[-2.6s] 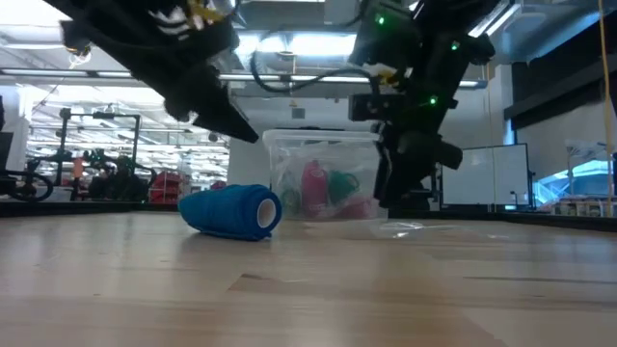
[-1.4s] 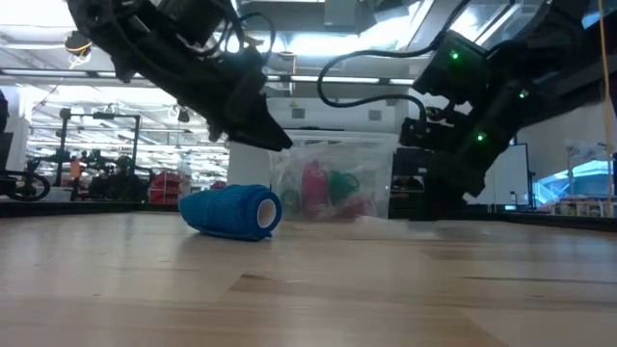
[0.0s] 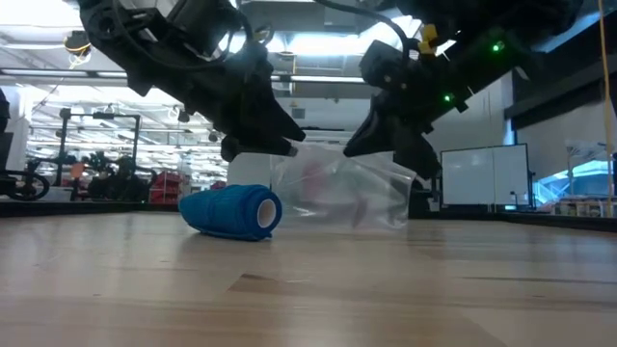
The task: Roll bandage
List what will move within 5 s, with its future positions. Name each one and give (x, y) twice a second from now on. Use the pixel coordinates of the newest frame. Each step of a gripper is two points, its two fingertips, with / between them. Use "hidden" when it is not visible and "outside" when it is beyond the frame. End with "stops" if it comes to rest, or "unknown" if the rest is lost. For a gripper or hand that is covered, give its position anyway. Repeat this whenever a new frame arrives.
clear plastic zipper bag: (343, 189) (339, 186) (334, 183) (333, 181) stops
robot's left gripper: (296, 154)/(302, 142) (307, 134)/(310, 127) (308, 132)/(308, 132) (310, 119)/(310, 119) (305, 116)/(305, 116) stops
robot's right gripper: (345, 153)/(345, 152) (341, 148)/(341, 147) (332, 144)/(333, 138) (370, 99)/(360, 103) (355, 127)/(347, 128) (350, 135)/(345, 134) (343, 127)/(339, 125) (347, 130)/(342, 127) (347, 126)/(342, 123) (348, 130)/(343, 127) (348, 139)/(343, 136)

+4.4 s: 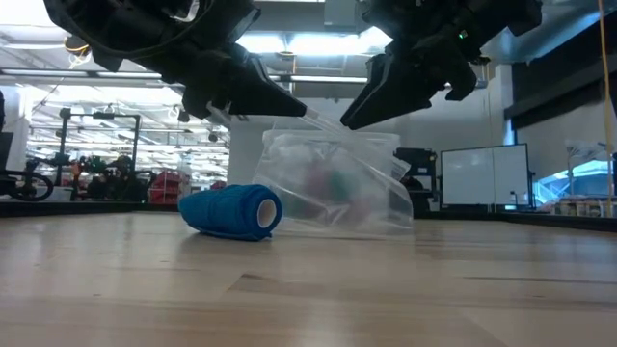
robot's right gripper: (348, 127)/(343, 124) (347, 133)/(342, 131) (340, 149)/(337, 145) (354, 120)/(349, 117) (350, 132)/(344, 129) (342, 145)/(337, 138) (348, 116)/(343, 109) (347, 129)/(341, 122) (346, 139)/(340, 130) (347, 127)/(340, 119) (344, 122)/(338, 115)

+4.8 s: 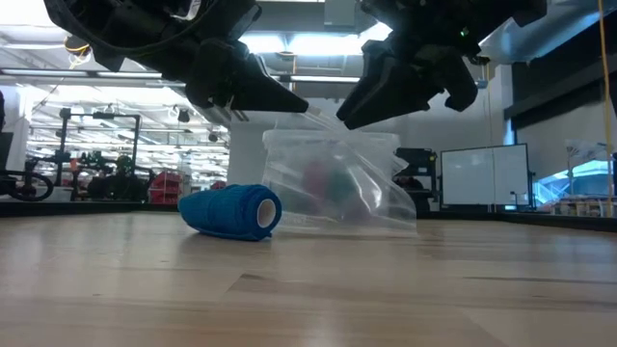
blue bandage roll: (230, 212) (230, 212) (230, 212) (230, 212) (230, 212) (230, 212) (230, 212) (228, 211) (123, 206) (39, 205) (3, 204)
clear plastic zipper bag: (336, 175) (336, 176) (336, 176) (337, 170) (345, 184) (355, 188) (363, 185) (359, 162) (349, 133) (342, 138) (349, 208)
robot's left gripper: (306, 111)/(306, 111) (306, 111)/(306, 111) (306, 110)/(306, 110) (310, 101)/(310, 101) (315, 137)/(315, 137) (333, 142)/(333, 142) (341, 123)/(341, 124) (300, 72)/(298, 66) (325, 122)/(318, 111) (290, 107)/(289, 109) (289, 115)/(289, 114)
robot's right gripper: (346, 126)/(339, 119) (344, 120)/(337, 113) (345, 132)/(339, 124) (391, 151)/(385, 145) (418, 147)/(415, 150) (402, 164)/(394, 160) (378, 164)/(378, 163) (362, 121)/(361, 121) (345, 81)/(345, 80) (355, 100)/(354, 98) (400, 174)/(391, 171)

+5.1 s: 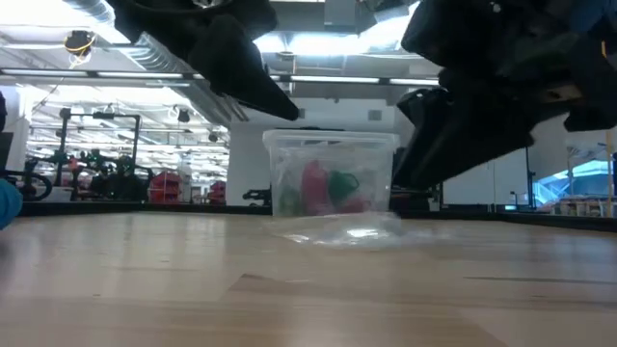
clear plastic zipper bag: (352, 230) (359, 233) (359, 233) (345, 227) (332, 124) (307, 45) (300, 40) (290, 38) (306, 37) (320, 39) (326, 40)
robot's left gripper: (295, 119)/(294, 117) (370, 150)/(367, 148) (396, 241)/(389, 248) (388, 252)/(388, 252) (386, 120)/(386, 120) outside outside outside outside outside outside
robot's right gripper: (409, 187)/(394, 184) (503, 209)/(468, 207) (530, 247)/(501, 238) (520, 243)/(494, 234) (499, 158)/(478, 164) (413, 19)/(413, 43) outside outside outside outside outside

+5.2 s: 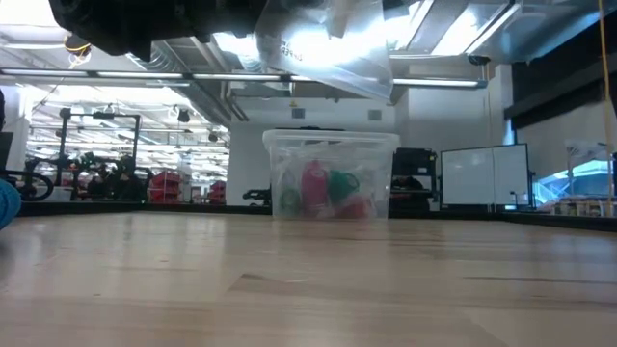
clear plastic zipper bag: (326, 40) (355, 34) (347, 31) (339, 28) (340, 36) (345, 55) (352, 80) (349, 118) (345, 160) stops
robot's left gripper: outside outside outside (345, 3)/(345, 3) outside outside (315, 64)/(313, 50) (276, 119)/(275, 114) (280, 119)/(282, 115) (285, 113)/(288, 108) (303, 88)/(306, 82)
robot's right gripper: outside outside outside outside outside outside (357, 23)/(357, 23) (352, 108)/(352, 108) (341, 124)/(341, 124) stops

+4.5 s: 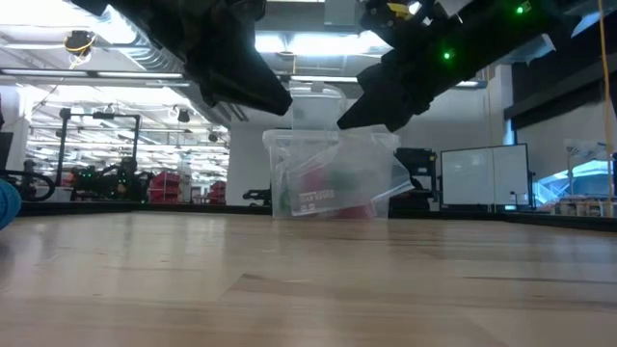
clear plastic zipper bag: (345, 160) (345, 160) (344, 159) (343, 157) (342, 156) (341, 156) (338, 127) (335, 53) (345, 87) (359, 145) (354, 142)
robot's left gripper: (285, 113)/(288, 108) (303, 88)/(306, 82) (304, 90)/(308, 84) (303, 95)/(305, 92) (302, 98)/(304, 95) (302, 97)/(304, 94) (303, 96)/(303, 96) (296, 98)/(296, 98) (281, 109)/(281, 109) (284, 104)/(284, 104) (280, 99)/(280, 99)
robot's right gripper: (340, 124)/(340, 124) (340, 124)/(341, 124) (339, 124)/(340, 124) (337, 123)/(338, 122) (337, 123)/(338, 122) (337, 123)/(338, 122) (330, 128)/(331, 127) (355, 22)/(356, 37) (383, 43)/(376, 58) (392, 22)/(379, 52) (296, 44)/(297, 58)

